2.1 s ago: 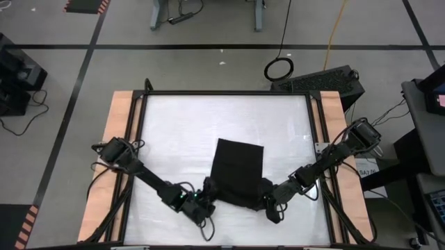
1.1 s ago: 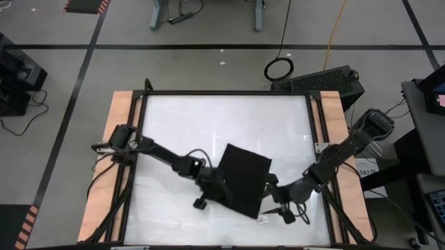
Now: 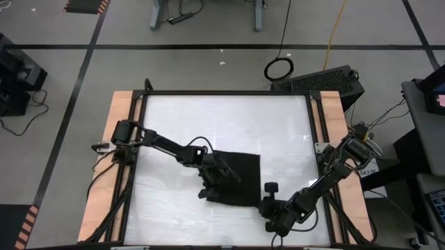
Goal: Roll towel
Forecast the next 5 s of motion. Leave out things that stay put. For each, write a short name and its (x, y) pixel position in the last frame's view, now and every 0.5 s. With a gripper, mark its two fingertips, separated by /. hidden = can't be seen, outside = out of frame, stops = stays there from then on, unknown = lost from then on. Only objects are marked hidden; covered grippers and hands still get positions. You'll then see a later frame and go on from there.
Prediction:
black towel: (234, 178) (244, 181) (247, 177) (250, 178) (252, 183) (254, 196) (255, 192) (260, 190) (260, 189) (258, 184) (257, 180)
robot's left gripper: (220, 202)/(220, 203) (226, 193)/(221, 202) (229, 198)/(223, 208) (232, 187)/(228, 196) (227, 196)/(227, 197) (231, 201)/(230, 202) (234, 197)/(234, 198) (240, 197)/(240, 197) (240, 193)/(240, 193) (235, 196)/(235, 196) (238, 182)/(235, 188)
robot's right gripper: (257, 207)/(257, 205) (265, 207)/(265, 207) (267, 201)/(267, 200) (267, 203)/(267, 202) (266, 206)/(265, 203) (270, 216)/(266, 204) (264, 226)/(260, 214) (268, 219)/(268, 209) (276, 219)/(277, 209) (280, 202)/(281, 199) (281, 200)/(281, 200)

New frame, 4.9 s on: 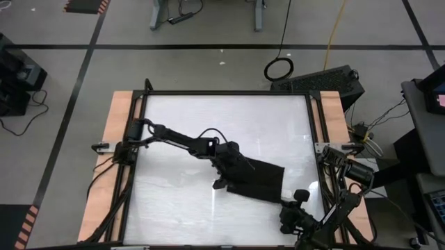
black towel: (257, 180) (260, 181) (263, 182) (260, 186) (255, 190) (250, 197) (252, 194) (257, 192) (264, 191) (266, 190) (269, 194)
robot's left gripper: (238, 184)/(236, 189) (235, 192)/(227, 201) (241, 187)/(235, 195) (238, 187)/(238, 188) (235, 198)/(235, 198) (232, 204)/(232, 204) (238, 201)/(236, 202) (243, 189)/(234, 197) (239, 201)/(231, 208) (246, 184)/(239, 193) (253, 182)/(246, 189)
robot's right gripper: (281, 200)/(281, 199) (283, 201)/(283, 201) (280, 204)/(280, 204) (276, 221)/(276, 216) (267, 224)/(267, 211) (268, 218)/(267, 208) (269, 207)/(269, 205) (274, 209)/(274, 209) (278, 208)/(278, 208) (277, 210)/(278, 209) (275, 214)/(276, 213)

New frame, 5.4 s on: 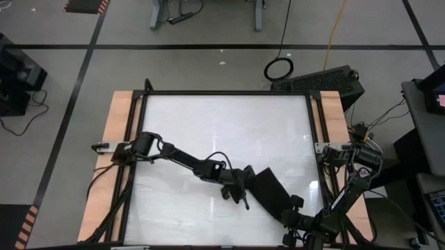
black towel: (270, 196) (255, 181) (241, 190) (242, 198) (244, 202) (247, 199) (249, 196) (252, 195) stops
robot's left gripper: (252, 187)/(250, 188) (231, 189)/(231, 189) (220, 205)/(220, 206) (221, 207)/(221, 207) (223, 207)/(222, 207) (226, 203)/(226, 203) (231, 201)/(227, 203) (234, 195)/(228, 200) (235, 192)/(230, 196) (232, 185)/(227, 191) (230, 189)/(226, 195)
robot's right gripper: (275, 216)/(275, 216) (274, 197)/(274, 197) (263, 198)/(263, 198) (274, 201)/(273, 197) (270, 210)/(267, 201) (265, 214)/(262, 204) (267, 206)/(266, 202) (267, 205)/(267, 204) (269, 208)/(269, 207) stops

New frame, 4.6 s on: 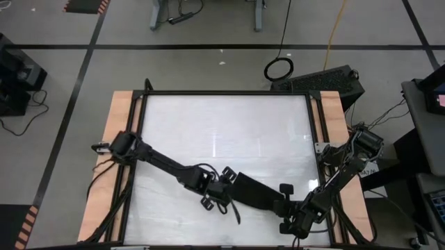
robot's left gripper: (232, 187)/(227, 193) (231, 191)/(227, 197) (232, 198)/(232, 198) (231, 195)/(231, 195) (234, 198)/(234, 198) (235, 196)/(234, 196) (234, 196)/(234, 197) (234, 191)/(233, 193) (232, 184)/(225, 193) (239, 191)/(231, 197) (238, 184)/(235, 187)
robot's right gripper: (270, 208)/(270, 208) (270, 210)/(270, 209) (270, 211)/(270, 210) (272, 213)/(271, 213) (276, 212)/(275, 208) (262, 215)/(260, 205) (252, 203)/(252, 200) (255, 196)/(255, 196) stops

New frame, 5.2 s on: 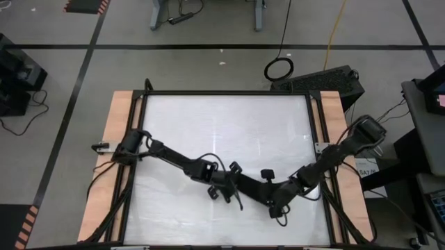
black towel: (254, 190) (249, 181) (248, 182) (243, 179) (238, 177) (237, 173) (234, 172) (234, 172) (235, 172) (238, 173) (238, 172)
robot's left gripper: (235, 182)/(235, 182) (231, 177)/(230, 178) (225, 177)/(224, 177) (220, 174)/(219, 175) (213, 169)/(212, 170) (215, 168)/(214, 170) (214, 160)/(211, 166) (216, 160)/(213, 165) (217, 175)/(213, 181) (219, 167)/(217, 173) (219, 149)/(217, 155)
robot's right gripper: (255, 199)/(254, 196) (262, 205)/(259, 196) (264, 199)/(262, 190) (258, 194)/(258, 193) (252, 190)/(252, 190) (256, 185)/(257, 182) (260, 188)/(260, 180) (254, 186)/(253, 180) (252, 173)/(252, 168) (252, 179)/(252, 174) (251, 184)/(251, 179)

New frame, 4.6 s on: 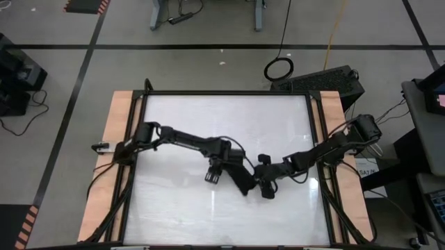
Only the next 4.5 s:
black towel: (238, 173) (238, 171) (240, 173) (241, 174) (242, 172) (246, 174) (252, 180) (252, 175) (254, 174) (256, 174)
robot's left gripper: (219, 162)/(217, 168) (218, 148)/(216, 154) (226, 155)/(222, 161) (232, 156)/(226, 160) (235, 159)/(229, 162) (228, 165)/(223, 169) (231, 174)/(225, 178) (238, 171)/(233, 176) (240, 167)/(236, 171) (247, 171)/(242, 175)
robot's right gripper: (251, 182)/(251, 178) (252, 183)/(252, 178) (250, 191)/(249, 186) (238, 195)/(239, 185) (240, 190)/(242, 181) (248, 188)/(248, 188) (257, 189)/(257, 189) (262, 188)/(262, 187) (261, 190)/(261, 190) (260, 191)/(260, 191)

